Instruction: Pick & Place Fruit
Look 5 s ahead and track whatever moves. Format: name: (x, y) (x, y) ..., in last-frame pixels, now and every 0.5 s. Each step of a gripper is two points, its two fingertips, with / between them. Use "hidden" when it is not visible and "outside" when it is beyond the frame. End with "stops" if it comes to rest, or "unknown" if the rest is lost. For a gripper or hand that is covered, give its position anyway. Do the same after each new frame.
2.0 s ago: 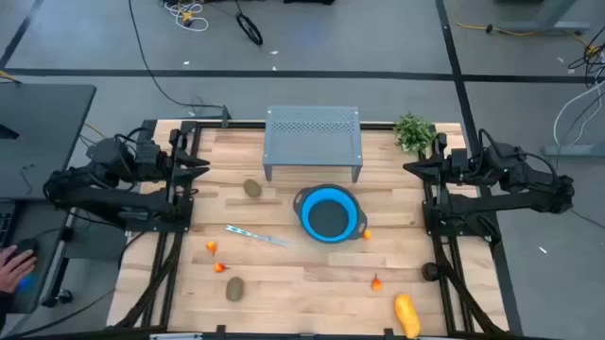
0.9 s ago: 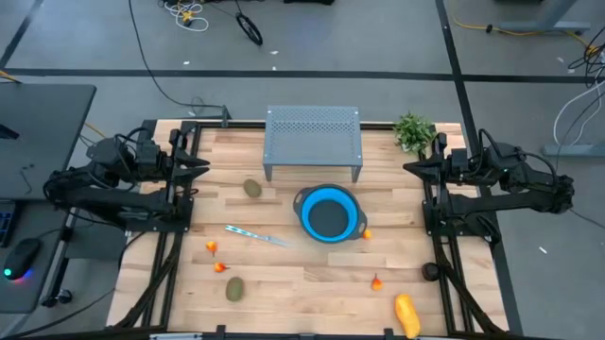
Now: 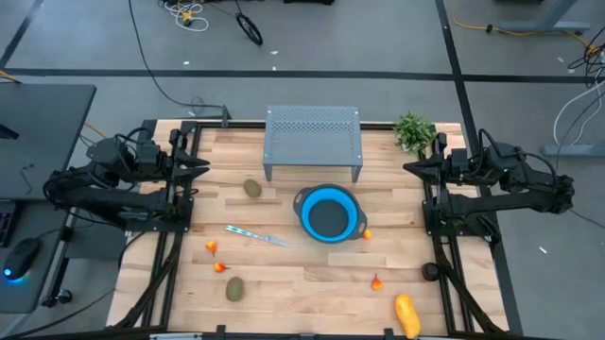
robot's right gripper: (402, 166)/(402, 166) (402, 166)/(402, 166) (402, 166)/(402, 166) (402, 166)/(402, 166) (402, 166)/(402, 166) (400, 170)/(400, 170) (398, 180)/(398, 180) (397, 185)/(397, 185) (392, 189)/(392, 189) (391, 193)/(392, 182) (387, 195)/(389, 182)

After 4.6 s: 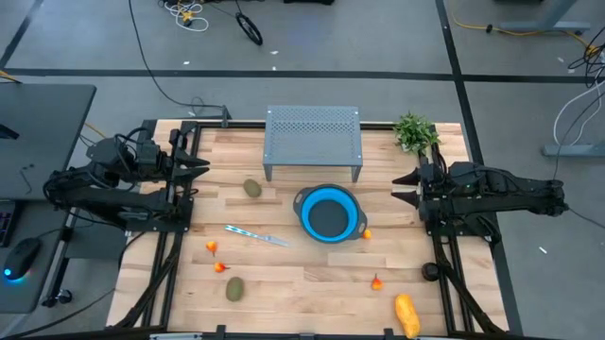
robot's right gripper: (391, 193)/(392, 182) (386, 196)/(388, 183) (382, 201)/(385, 191) (378, 209)/(382, 200) (374, 219)/(378, 210) (375, 220)/(379, 212) (372, 224)/(375, 219) (368, 223)/(370, 220) (365, 221)/(367, 219) stops

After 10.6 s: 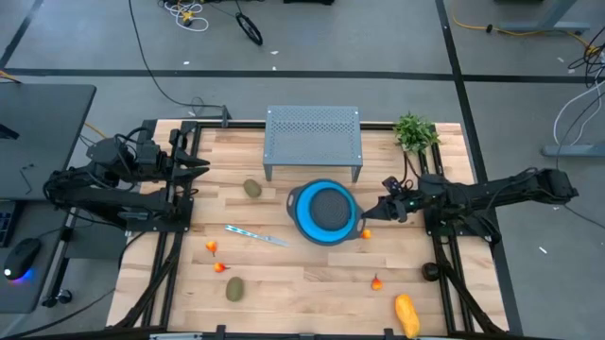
blue and grey colander: (326, 212) (327, 196) (327, 180) (328, 162) (325, 147) (323, 138) (320, 129) (317, 126) (315, 122) stops
robot's right gripper: (362, 215)/(362, 215) (367, 207)/(367, 207) (368, 191)/(368, 191) (372, 170)/(372, 170) (366, 157)/(366, 157) (364, 144)/(364, 144) (356, 139)/(356, 139) (351, 130)/(351, 130) (346, 131)/(346, 131) (347, 127)/(347, 127) (347, 125)/(347, 125)

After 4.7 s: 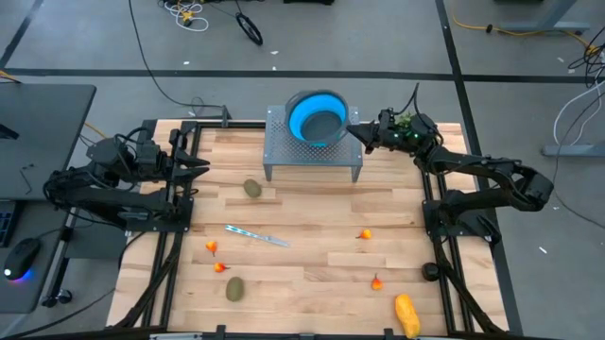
robot's right gripper: (347, 127)/(347, 127) (345, 123)/(345, 123) (341, 128)/(341, 128) (341, 129)/(341, 129) (341, 129)/(341, 130) (341, 129)/(341, 131) (341, 131)/(340, 132) (341, 130)/(340, 135) (340, 135)/(340, 141) (348, 133)/(348, 138) (356, 138)/(357, 143)

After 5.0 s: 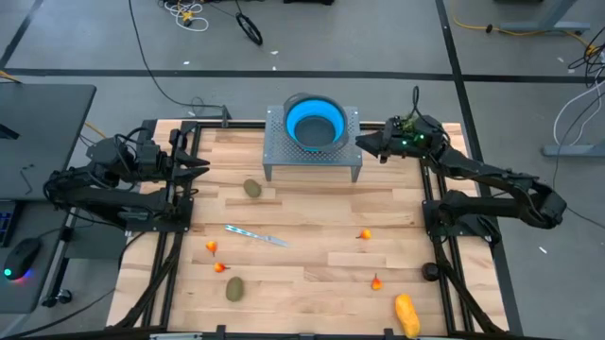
robot's right gripper: (356, 138)/(357, 143) (365, 138)/(364, 143) (370, 137)/(369, 138) (370, 141)/(370, 135) (372, 143)/(372, 137) (371, 160)/(370, 152) (374, 180)/(372, 171) (376, 200)/(372, 189) (378, 215)/(373, 203) (377, 222)/(370, 203) (371, 226)/(364, 208)

